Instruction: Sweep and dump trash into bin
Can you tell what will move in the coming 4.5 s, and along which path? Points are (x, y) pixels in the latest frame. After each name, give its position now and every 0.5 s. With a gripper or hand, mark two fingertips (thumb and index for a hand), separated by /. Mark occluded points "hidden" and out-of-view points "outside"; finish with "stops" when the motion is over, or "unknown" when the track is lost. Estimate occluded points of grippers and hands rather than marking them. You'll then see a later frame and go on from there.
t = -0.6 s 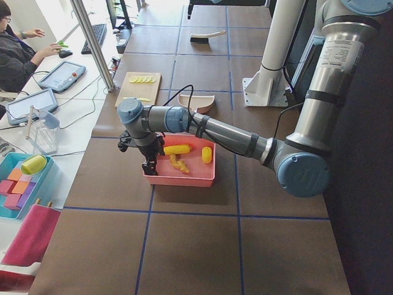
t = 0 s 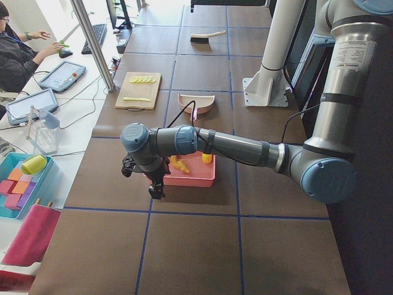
hand on the left: (47, 39)/(51, 34) (45, 34)/(47, 28) (43, 29)/(44, 22) (37, 25)/(38, 18) (27, 22)/(31, 16) (35, 26)/(38, 20) (42, 30)/(45, 24) (46, 35)/(49, 30) (46, 42)/(51, 38) (47, 49)/(52, 45)
robot's left gripper: (164, 197)/(169, 177) (173, 218)/(176, 196) (173, 222)/(176, 200) (172, 222)/(174, 199) (170, 221)/(173, 198) (169, 220)/(172, 197) stops
robot's right gripper: (193, 12)/(193, 8) (197, 11)/(197, 7) (197, 10)/(198, 6) (197, 8)/(198, 5) (199, 5)/(200, 2) (198, 0)/outside stops

